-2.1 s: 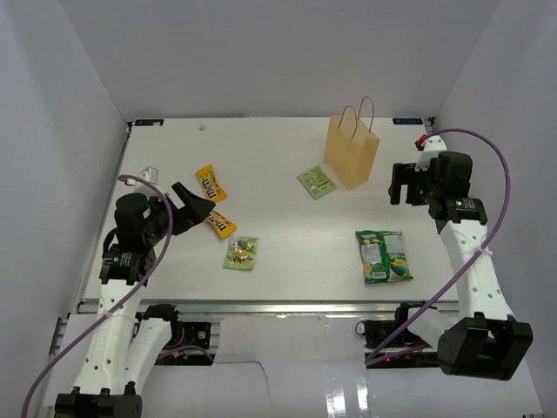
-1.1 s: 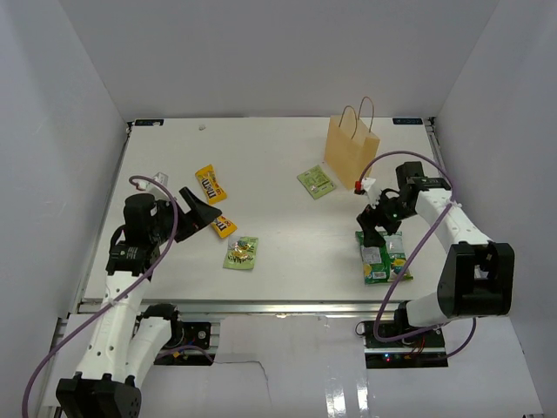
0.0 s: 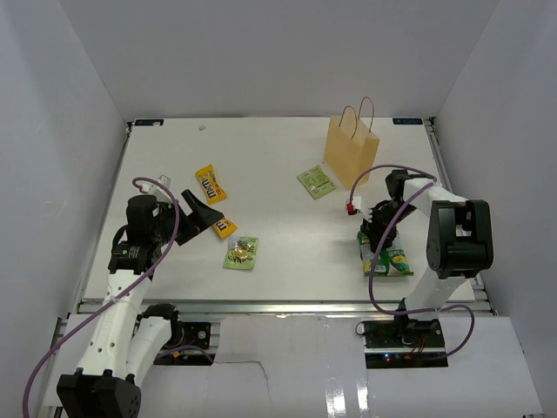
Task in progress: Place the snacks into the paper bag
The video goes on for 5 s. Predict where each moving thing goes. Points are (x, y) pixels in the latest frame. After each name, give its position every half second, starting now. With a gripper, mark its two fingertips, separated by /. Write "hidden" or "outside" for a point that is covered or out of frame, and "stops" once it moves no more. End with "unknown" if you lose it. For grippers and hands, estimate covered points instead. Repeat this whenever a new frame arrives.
large green snack bag: (385, 253) (373, 234) (361, 215) (364, 152) (374, 95) (372, 70) (358, 78) (361, 78) (368, 67) (365, 89) (364, 113)
robot's right gripper: (372, 251)/(372, 242) (366, 242)/(366, 239) (355, 209)/(356, 206) (367, 114)/(370, 111) (383, 74)/(386, 71) (383, 49)/(387, 48) (373, 69)/(377, 68) (373, 57)/(377, 55) (379, 50)/(383, 49) (369, 83)/(372, 82) (367, 102)/(371, 100)

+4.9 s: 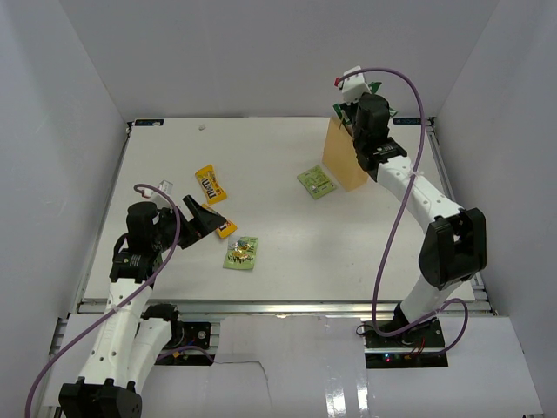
yellow M&M's packet: (218, 221) (218, 221) (218, 221) (218, 221) (218, 221) (218, 221) (218, 221) (220, 219) (230, 220) (272, 216) (285, 214)
robot's left gripper: (207, 229)/(224, 219) (207, 229)/(224, 219) (206, 229)/(224, 218) (206, 229)/(224, 219) (206, 229)/(224, 219) (200, 235)/(215, 222) (206, 226)/(218, 214) (212, 218)/(214, 216) (225, 215)/(226, 215) (272, 215)/(273, 215) (284, 212)/(285, 212)
robot's right gripper: (367, 101)/(371, 100) (367, 110)/(370, 109) (364, 116)/(368, 114) (359, 117)/(374, 110) (345, 102)/(374, 82) (301, 205)/(305, 178) (299, 226)/(300, 206) (300, 228)/(301, 207) (294, 224)/(296, 208) (278, 196)/(288, 193) (281, 198)/(288, 197)

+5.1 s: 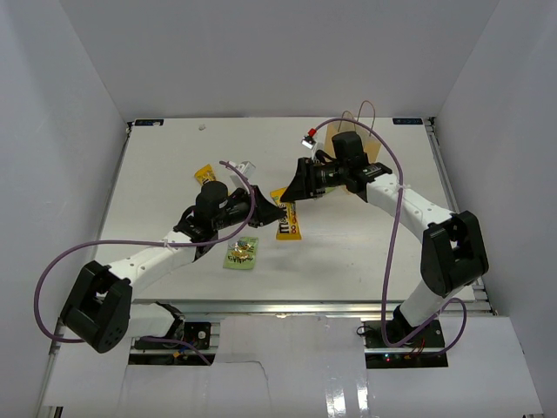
yellow M&M's packet: (286, 213) (288, 215) (303, 175) (376, 83) (368, 97) (354, 128) (345, 130) stops
robot's left gripper: (284, 212)/(285, 212) (282, 211)/(289, 213) (264, 207)/(277, 216) (247, 228)/(263, 232) (237, 230)/(256, 231) (237, 232)/(255, 232) (232, 237)/(252, 235) (220, 228)/(242, 221) (208, 191)/(225, 180) (206, 192)/(221, 182) (206, 191)/(216, 185)
robot's right gripper: (281, 198)/(287, 197) (282, 199)/(284, 199) (291, 167)/(293, 164) (379, 64)/(383, 61) (369, 84)/(373, 82) (355, 114)/(358, 113) (353, 112)/(367, 104) (366, 135)/(384, 117) (361, 191)/(371, 167) (344, 244)/(347, 223) (337, 243)/(340, 222)

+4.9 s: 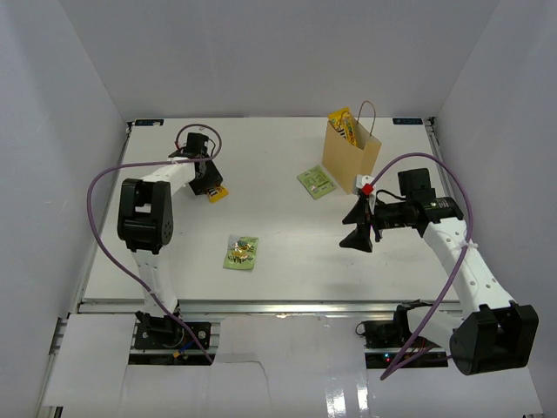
yellow M&M's packet: (211, 184) (214, 187) (254, 200) (281, 212) (288, 215) (290, 217) (298, 200) (350, 112) (368, 94) (363, 113) (359, 127)
robot's left gripper: (205, 192)/(218, 184) (214, 195)/(218, 192) (252, 210)/(255, 209) (283, 220)/(286, 220) (287, 220)/(291, 220) (287, 221)/(294, 222) (282, 210)/(294, 214) (254, 209)/(272, 213) (238, 227)/(258, 227) (233, 232)/(253, 230) (234, 234)/(254, 232)
robot's right gripper: (338, 243)/(341, 222) (332, 243)/(334, 221) (296, 211)/(307, 204) (281, 193)/(294, 191) (286, 195)/(295, 195) (286, 200)/(288, 200) (290, 186)/(292, 185) (349, 94)/(352, 91) (371, 79)/(374, 76) (364, 102)/(367, 100) (357, 112)/(360, 110)

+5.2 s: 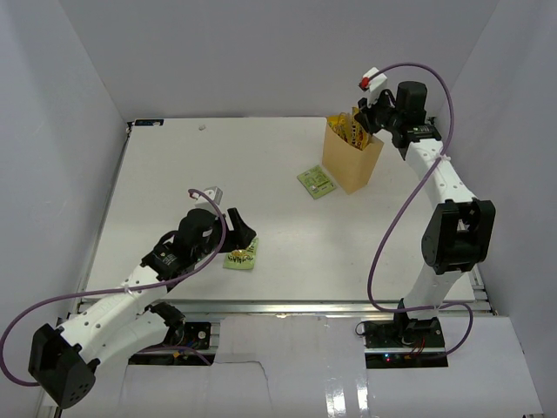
small light green packet: (317, 182) (317, 182) (317, 182) (317, 182) (317, 182) (317, 182) (316, 182) (315, 199) (312, 207) stops
robot's left gripper: (234, 234)/(254, 232) (234, 235)/(255, 232) (234, 239)/(254, 234) (228, 254)/(247, 245) (227, 258)/(246, 248) (227, 257)/(246, 247) (230, 255)/(249, 245) (245, 240)/(262, 231) (273, 230)/(289, 218) (284, 226)/(297, 215) (295, 215)/(300, 209)
robot's right gripper: (357, 116)/(360, 113) (354, 118)/(366, 108) (325, 121)/(339, 97) (295, 207)/(310, 191) (306, 194)/(323, 180) (309, 192)/(318, 185) (309, 192)/(310, 192) (310, 207)/(310, 206) (309, 215)/(309, 215) (308, 222)/(309, 221) (308, 221)/(308, 221)

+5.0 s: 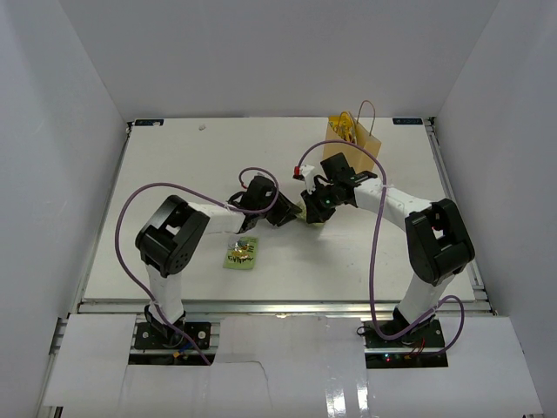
small light green packet: (312, 212) hidden hidden hidden hidden (320, 172) (372, 97) (366, 114) (360, 120) (358, 127) (355, 138)
robot's left gripper: (295, 215)/(300, 209) (299, 213)/(300, 212) (302, 214)/(303, 213) (301, 213)/(302, 212) (291, 213)/(296, 203) (253, 181)/(263, 171) (215, 195)/(236, 191) (214, 212)/(235, 206) (215, 217)/(235, 210) (217, 218)/(237, 211) (217, 222)/(237, 214)
robot's right gripper: (308, 221)/(308, 221) (305, 227)/(313, 215) (305, 230)/(306, 206) (315, 225)/(314, 213) (311, 214)/(311, 214) (322, 163)/(322, 163) (377, 102)/(377, 102) (365, 118)/(366, 118) (357, 122)/(357, 122) (358, 129)/(358, 129) (354, 143)/(356, 142)

